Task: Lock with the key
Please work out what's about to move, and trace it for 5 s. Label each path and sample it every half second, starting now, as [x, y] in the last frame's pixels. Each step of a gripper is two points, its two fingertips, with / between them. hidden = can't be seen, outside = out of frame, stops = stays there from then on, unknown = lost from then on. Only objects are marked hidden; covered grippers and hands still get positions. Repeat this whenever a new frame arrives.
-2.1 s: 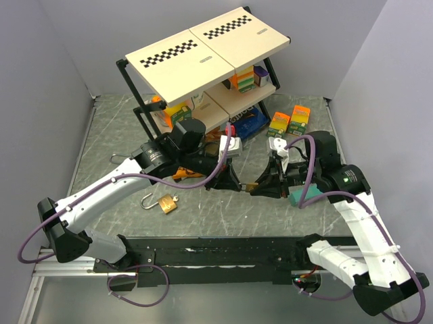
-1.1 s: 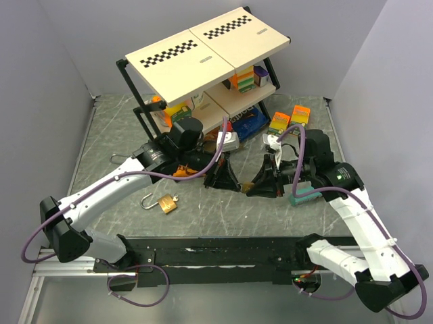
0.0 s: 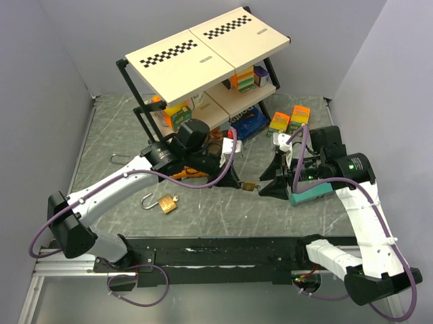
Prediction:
small brass padlock: [246, 186] [245, 188] [243, 190] [235, 190] [232, 191] [230, 193] [230, 195] [235, 192] [245, 188] [249, 193] [250, 194]
small silver key: [257, 187] [255, 189] [253, 191] [259, 189] [272, 179] [279, 172] [281, 170] [281, 169] hidden hidden hidden
robot's left gripper: [241, 186]/[241, 186] [240, 187]/[240, 187] [238, 190]/[238, 190] [229, 189]/[229, 189] [226, 192]/[226, 192] [224, 196]/[224, 196] [225, 196]/[225, 196] [229, 193]/[229, 193] [240, 189]/[240, 189] [246, 194]/[246, 194] [243, 189]/[243, 189]
robot's right gripper: [259, 193]/[260, 179] [257, 194]/[258, 183] [255, 190]/[255, 190] [263, 191]/[263, 191] [270, 182]/[270, 182] [281, 168]/[281, 168] [282, 168]/[282, 168] [276, 165]/[290, 164] [271, 167]/[282, 150] [249, 202]/[252, 180] [246, 194]/[248, 182]

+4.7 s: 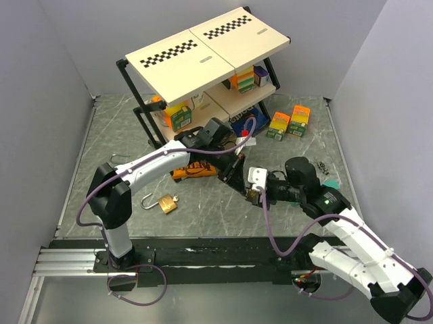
small brass padlock: [250, 195] [249, 193] [259, 187] hidden hidden hidden [269, 169] stops
robot's left gripper: [246, 194]/[246, 194] [243, 189]/[243, 189] [239, 167]/[243, 184] [220, 138]/[228, 168] [191, 153]/[203, 177] [162, 150]/[180, 169] [160, 157]/[175, 179] [160, 179]/[169, 201] [157, 194]/[163, 215] [162, 196]/[169, 216] [173, 202]/[176, 215]
robot's right gripper: [246, 199]/[249, 182] [246, 193]/[248, 182] [259, 192]/[262, 182] [265, 183]/[272, 178] [267, 172]/[275, 171] [265, 168]/[274, 167] [266, 171]/[274, 170] [261, 171]/[276, 169] [259, 158]/[279, 155] [260, 157]/[280, 151] [262, 159]/[282, 152]

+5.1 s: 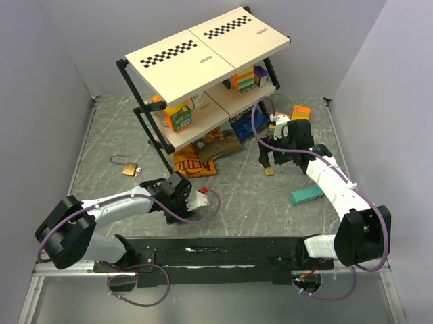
robot's left gripper: [176, 206]/[178, 220] [194, 202]/[196, 217] [220, 190]/[222, 205] [233, 185]/[236, 201] [237, 184]/[239, 199] [235, 179]/[239, 203] [219, 169]/[225, 195] [226, 175]/[229, 192] [233, 190]/[233, 191] [230, 197]/[230, 197] [231, 199]/[231, 200]
robot's right gripper: [260, 160]/[279, 153] [247, 173]/[262, 166] [238, 182]/[246, 183] [231, 190]/[238, 192] [231, 191]/[234, 193] [235, 194]/[236, 195] [242, 193]/[242, 193] [244, 194]/[244, 194] [246, 196]/[246, 194] [249, 197]/[249, 184] [246, 208]/[245, 190]

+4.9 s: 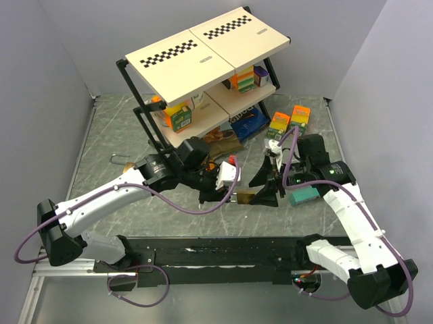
large brass padlock: [240, 197] [242, 195] [243, 191] [242, 190] [241, 190] [239, 190] [237, 192] [236, 194] [231, 196] [229, 196] [234, 192]
robot's left gripper: [230, 200]/[230, 200] [232, 199]/[232, 199] [233, 181]/[232, 202] [222, 182]/[221, 202] [227, 190]/[226, 199] [228, 194]/[227, 196] [226, 199]/[226, 200] [229, 203]/[229, 204] [230, 208]/[230, 209] [228, 208]/[228, 209] [228, 202]/[228, 203]
robot's right gripper: [249, 202]/[249, 185] [246, 206]/[245, 193] [246, 198]/[246, 193] [246, 197]/[246, 192] [244, 198]/[243, 192] [243, 196]/[243, 191] [239, 199]/[239, 194] [237, 201]/[237, 196] [231, 203]/[230, 198] [230, 203]/[229, 198] [234, 199]/[233, 193]

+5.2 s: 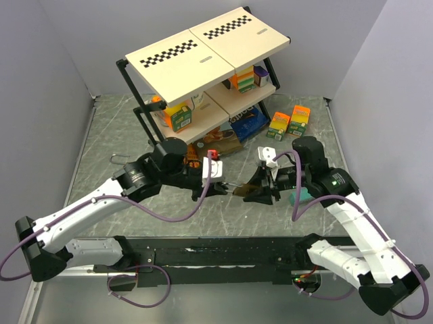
large brass padlock: [239, 190] [240, 187] [244, 179] [244, 178] [243, 180] [243, 180] [242, 179] [241, 179] [238, 178] stops
robot's left gripper: [228, 191]/[228, 192] [228, 187]/[227, 188] [232, 181]/[232, 182] [231, 179]/[231, 181] [230, 170]/[230, 183] [225, 173]/[225, 184] [229, 181]/[229, 183] [228, 183]/[228, 184] [229, 184]/[229, 185] [231, 185]/[231, 186] [227, 183]/[227, 184]
robot's right gripper: [243, 199]/[242, 189] [246, 207]/[246, 182] [240, 197]/[239, 177] [238, 190]/[238, 182] [238, 192]/[238, 187] [239, 192]/[238, 188] [238, 192]/[238, 187] [236, 192]/[236, 188] [233, 191]/[233, 186] [231, 191]/[231, 187] [234, 195]/[233, 175]

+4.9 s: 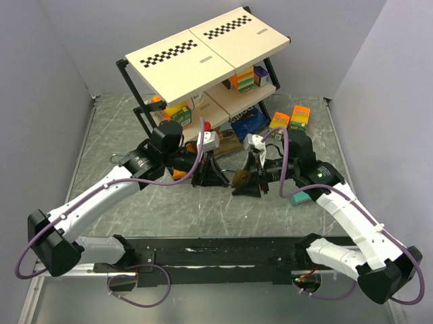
large brass padlock: [236, 178] [231, 178] [230, 181] [229, 183] [228, 182] [228, 182] [228, 183] [225, 182] [220, 184] [218, 186] [217, 188]
larger silver key: hidden [247, 181] [246, 184] [246, 187] [246, 186] [245, 186] [245, 187] [253, 181] [256, 176] [257, 177] [261, 189]
robot's left gripper: [229, 183]/[228, 184] [221, 182]/[221, 183] [220, 185]/[220, 186] [219, 186]/[219, 187] [219, 186]/[219, 187] [219, 186]/[219, 187] [218, 186]/[218, 187] [214, 185]/[214, 186] [212, 185]/[212, 187] [208, 191]/[208, 192] [208, 193]/[208, 194]
robot's right gripper: [232, 193]/[232, 185] [245, 196]/[245, 178] [247, 190]/[247, 184] [247, 192]/[247, 186] [249, 197]/[250, 180] [247, 190]/[247, 179] [247, 187]/[247, 187] [257, 183]/[257, 183] [258, 176]/[258, 176] [258, 177]/[258, 177] [262, 194]/[262, 194]

